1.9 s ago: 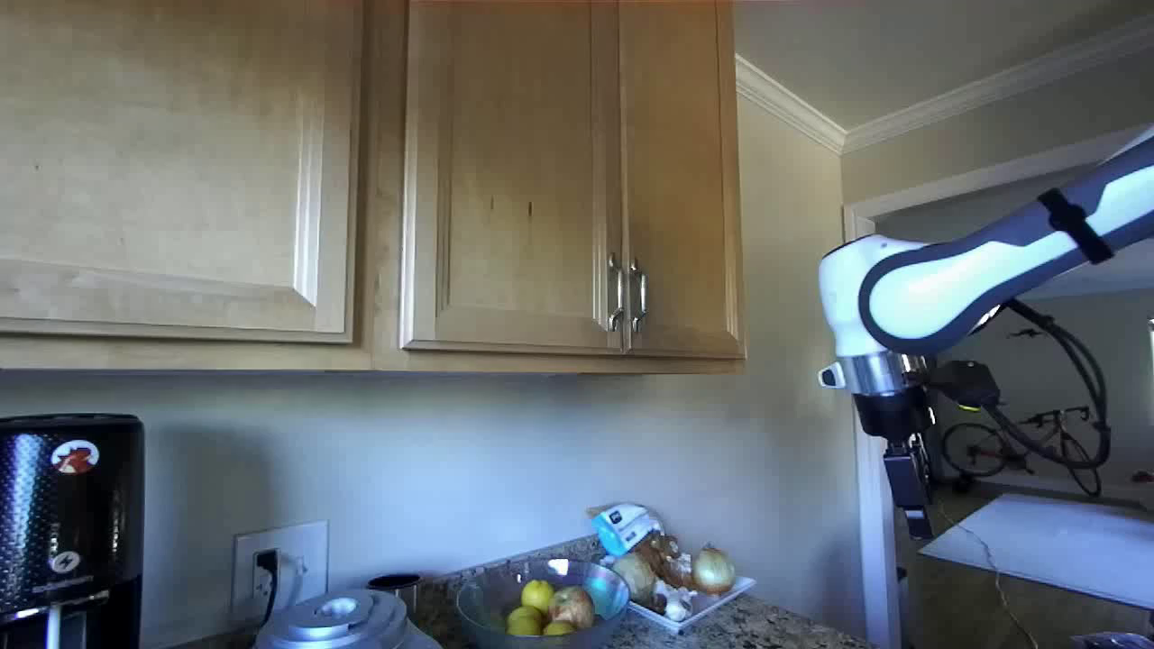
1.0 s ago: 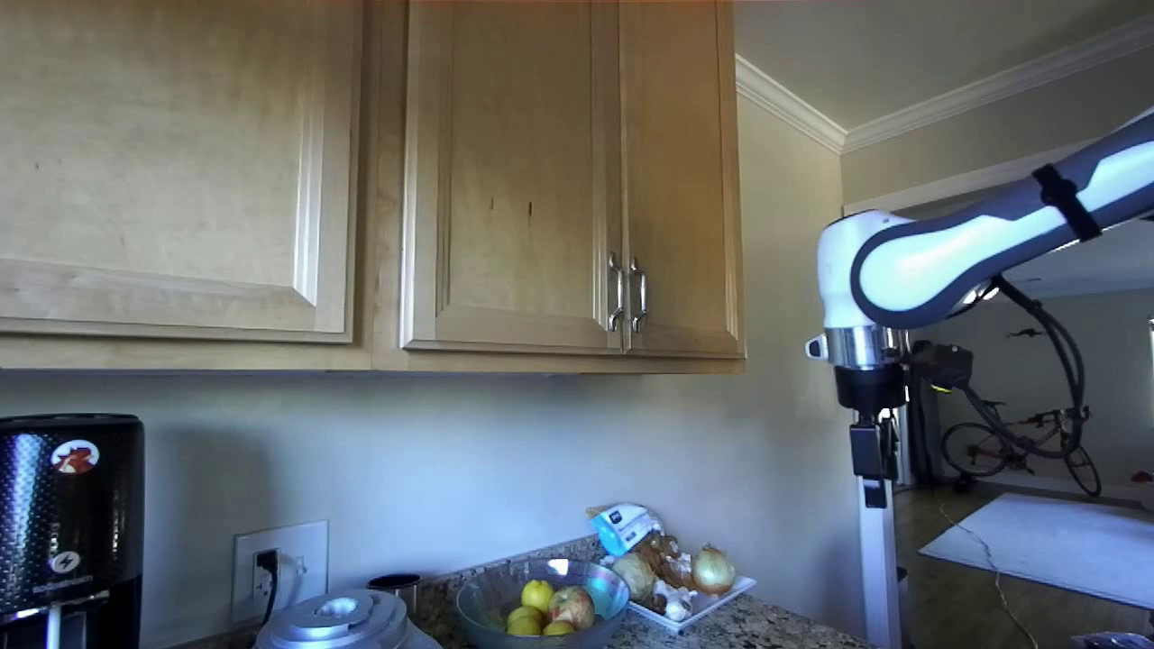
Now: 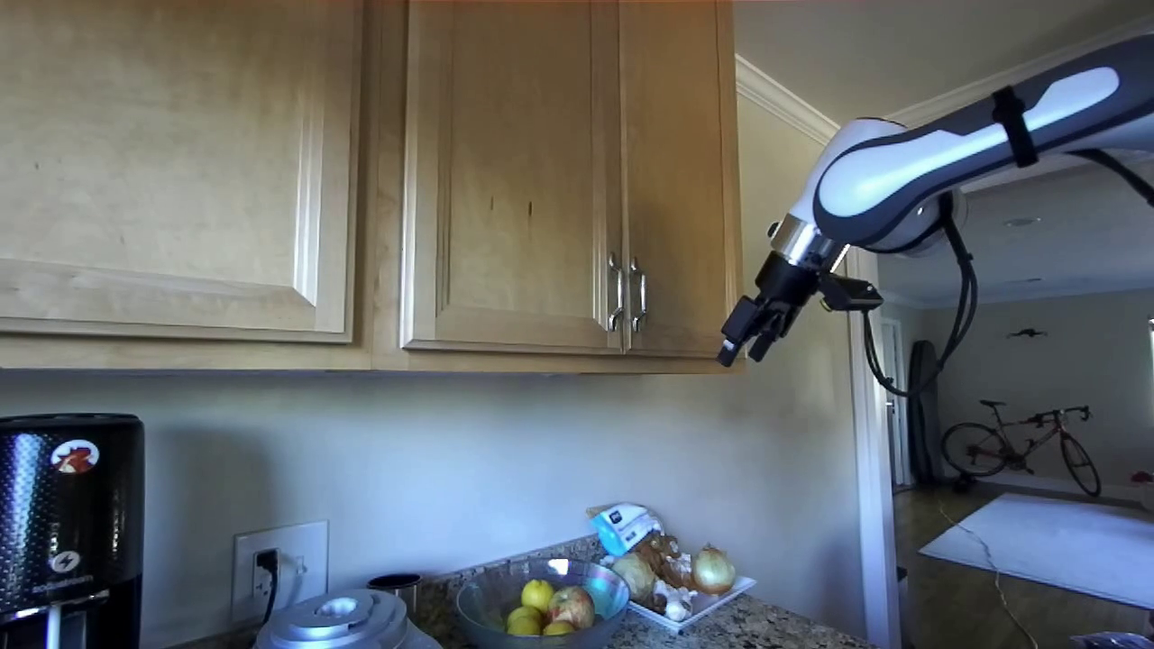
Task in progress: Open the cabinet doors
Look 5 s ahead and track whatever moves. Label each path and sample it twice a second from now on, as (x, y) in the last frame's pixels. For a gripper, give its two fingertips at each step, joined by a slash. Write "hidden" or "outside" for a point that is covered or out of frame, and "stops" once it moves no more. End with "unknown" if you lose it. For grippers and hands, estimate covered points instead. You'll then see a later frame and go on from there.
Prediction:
wooden cabinet door with metal handle: (682, 177) (682, 177) (682, 177) (682, 177) (682, 177) (682, 177) (682, 177) (682, 177) (682, 177) (685, 177) (714, 176)
gripper: (753, 357)/(725, 363) (753, 355)/(724, 360) (745, 294)/(714, 294) (724, 297)/(689, 293) (695, 297)/(659, 291) (686, 293)/(651, 286) (675, 294)/(640, 288) (658, 296)/(638, 292) (647, 295)/(640, 294) (650, 294)/(644, 294) (704, 288)/(699, 287)

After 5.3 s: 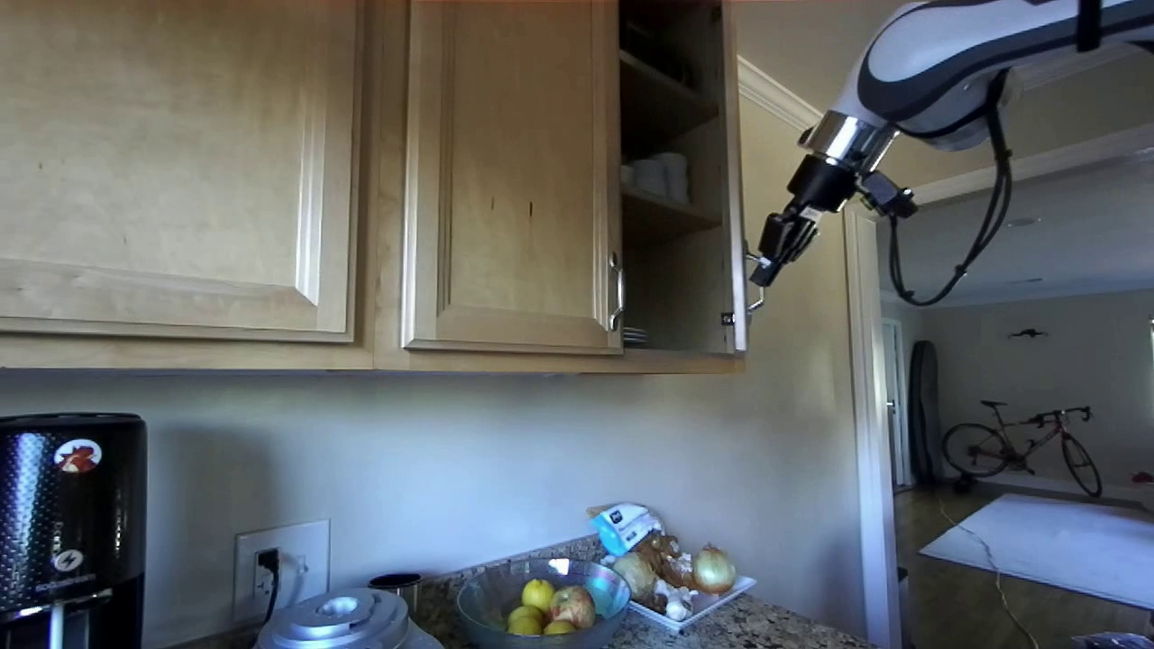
wooden cabinet door with metal handle: (736, 175) (809, 177) stops
gripper: (763, 283)/(758, 283) (915, 278)/(905, 291) (888, 311)/(884, 339) (923, 363)/(930, 393) (899, 411)/(913, 435) (802, 401)/(794, 421) (718, 353)/(694, 368) (678, 326)/(646, 333) (671, 291)/(634, 289) (652, 295)/(623, 292) (625, 305)/(596, 302)

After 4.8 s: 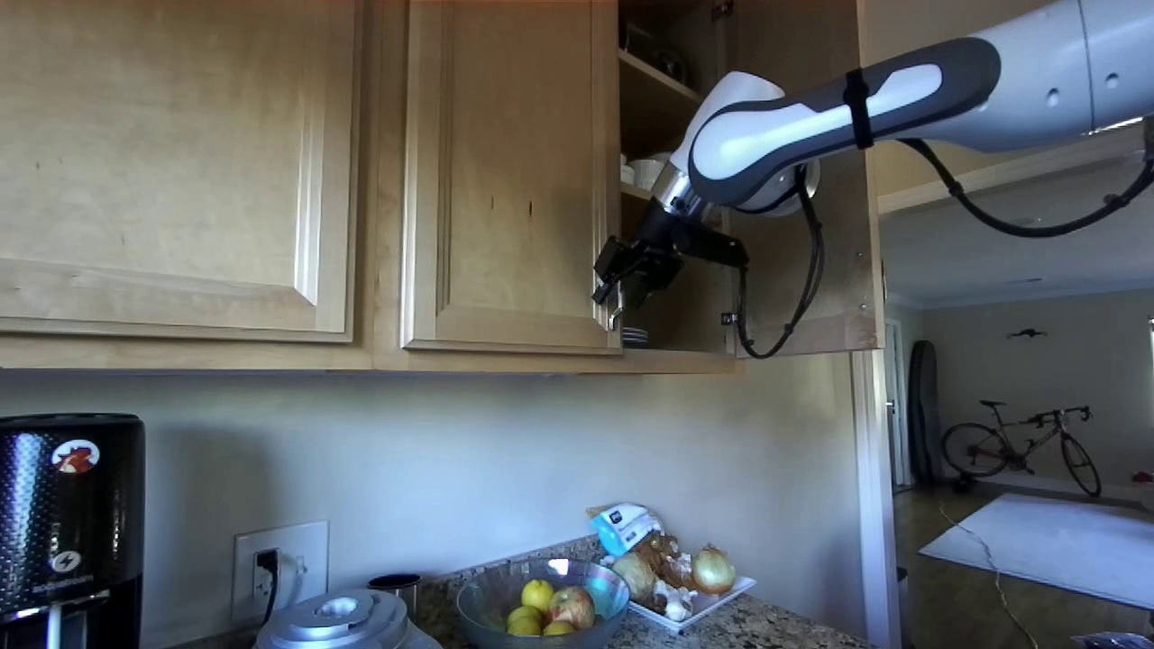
wooden cabinet door with metal handle: (514, 175) (514, 175) (514, 175) (517, 175) (536, 173) (546, 172) stops
gripper: (632, 305)/(600, 301) (624, 304)/(605, 301) (620, 299)/(613, 298) (629, 296)/(622, 296) (664, 283)/(659, 282) (689, 279)/(688, 277) (745, 309)/(775, 300) (824, 358)/(884, 338) (747, 360)/(780, 354) (672, 328)/(698, 319) (637, 295)/(669, 276)

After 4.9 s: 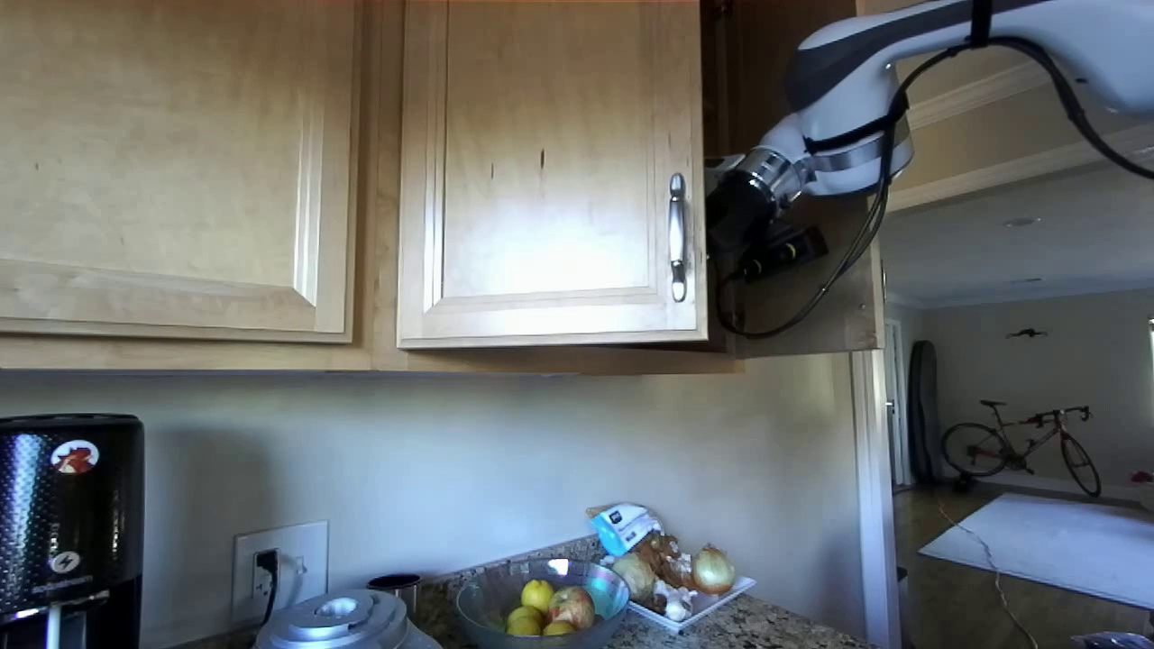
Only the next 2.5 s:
wooden cabinet door with metal handle: (552, 171) (545, 170) (506, 168) (464, 166) (442, 165) (425, 164)
gripper: (644, 300)/(673, 284) (615, 291)/(658, 267) (582, 292)/(640, 268) (601, 326)/(627, 324) (664, 385)/(674, 395) (691, 398)/(693, 411)

